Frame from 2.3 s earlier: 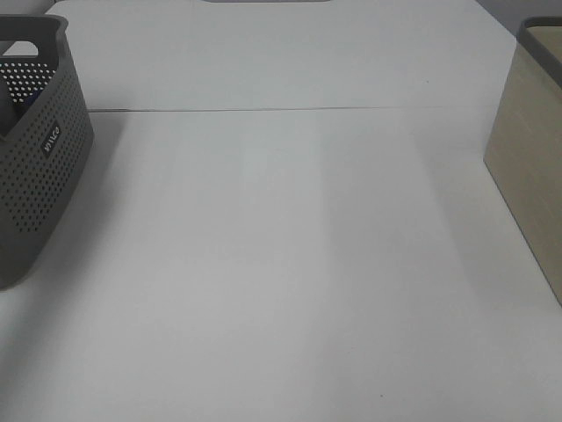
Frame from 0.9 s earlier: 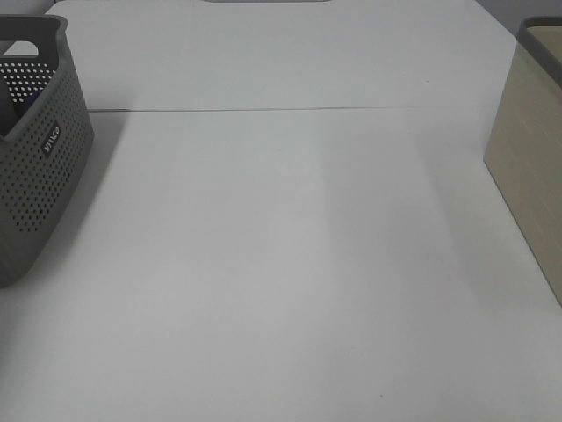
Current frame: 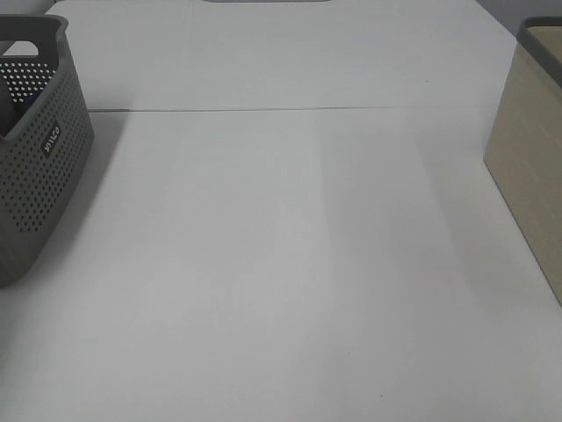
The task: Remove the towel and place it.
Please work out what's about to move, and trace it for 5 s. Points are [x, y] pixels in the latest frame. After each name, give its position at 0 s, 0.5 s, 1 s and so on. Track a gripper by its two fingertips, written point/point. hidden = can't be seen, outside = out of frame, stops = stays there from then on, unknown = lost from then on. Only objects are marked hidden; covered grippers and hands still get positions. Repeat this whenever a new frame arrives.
dark grey towel: [5, 109] [5, 109] [7, 107] [30, 85] [70, 68] [173, 90] [215, 91] [225, 89] [222, 92] [235, 92] [235, 90]
right gripper: outside outside outside outside outside outside [411, 132]/[413, 118] [372, 128]/[376, 113] [308, 121]/[315, 106] [327, 120]/[333, 108] [312, 141]/[320, 127]

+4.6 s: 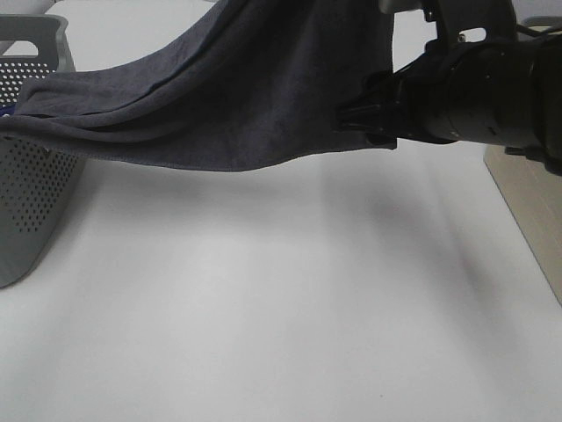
dark grey towel: [239, 91] [234, 90] [210, 99] [201, 113] [212, 123] [224, 133] [260, 103] [297, 71] [313, 75] [309, 78] [301, 77]
right gripper: [337, 120]/[342, 109] [305, 146]/[315, 132] [286, 182]/[295, 136] [278, 242]/[271, 173] [298, 237]/[280, 174] [331, 211]/[326, 174] outside outside outside outside outside

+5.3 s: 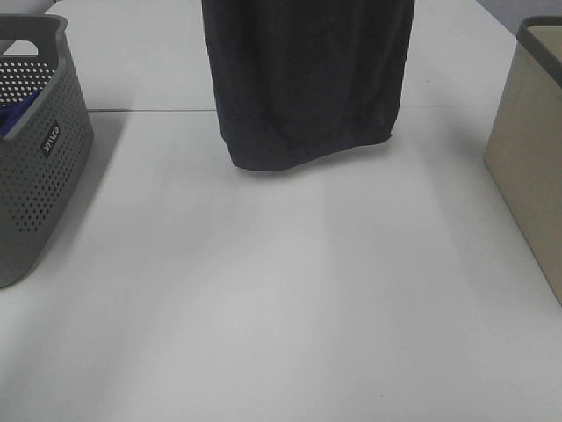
dark grey towel: [306, 76] [273, 84] [281, 76] [284, 69] [285, 66] [299, 68] [293, 69] [272, 72] [270, 115] [281, 179] [282, 238]
left gripper: outside outside outside outside outside outside outside outside outside [63, 222]/[79, 207] [71, 282]/[87, 270]
right gripper: outside outside outside outside outside outside outside outside outside [479, 134]/[492, 148] [484, 214]/[497, 227]

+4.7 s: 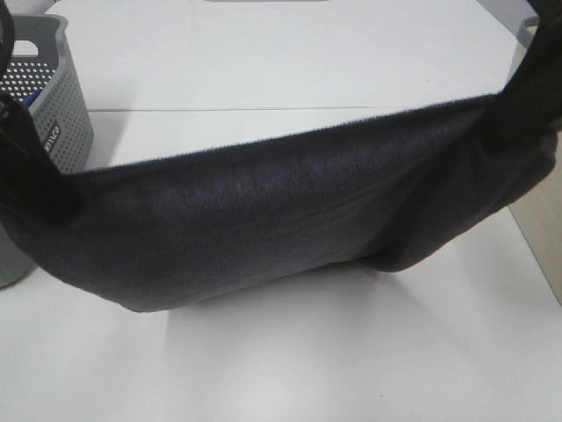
dark grey towel: [285, 209] [279, 263] [274, 305] [278, 309] stops
left gripper: [63, 222]/[79, 207] [78, 335]/[94, 324] outside outside outside outside [132, 186]/[198, 194] [113, 173]/[176, 178] [103, 152]/[169, 155] [130, 143]/[195, 145] [160, 155]/[217, 155]
right gripper: [479, 134]/[492, 148] [488, 284]/[502, 297] [489, 404]/[507, 415] outside outside [457, 389]/[515, 376] [432, 284]/[491, 273] [404, 163]/[460, 157] [391, 123]/[457, 121] [382, 130]/[447, 135] [368, 136]/[424, 142]

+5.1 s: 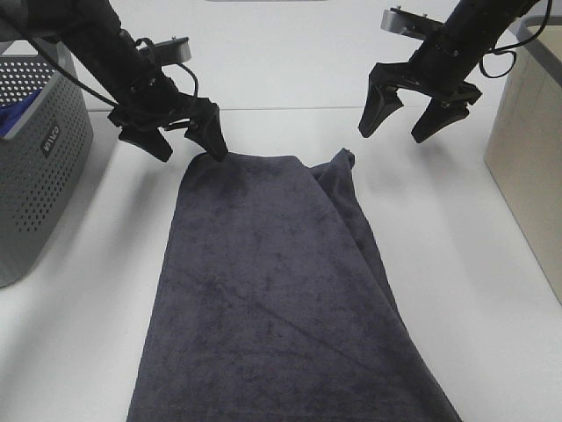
dark grey towel: [279, 309] [279, 309] [279, 309] [279, 309] [279, 309] [279, 309] [279, 309] [279, 309] [280, 305] [281, 289] [274, 277]
left gripper: [166, 159]/[221, 159] [154, 171]/[208, 165] [154, 172]/[206, 162] [155, 171]/[206, 158] [155, 171]/[205, 154] [174, 173]/[211, 162] [192, 176]/[217, 170] [209, 178]/[222, 178] [210, 175]/[217, 174] [201, 153]/[208, 150] [199, 126]/[205, 121]
right gripper: [364, 135]/[417, 141] [346, 150]/[393, 159] [338, 151]/[384, 162] [331, 152]/[376, 165] [324, 152]/[368, 167] [326, 158]/[358, 168] [329, 165]/[348, 169] [332, 170]/[339, 169] [339, 157]/[346, 156] [343, 125]/[350, 124] [341, 101]/[348, 100]

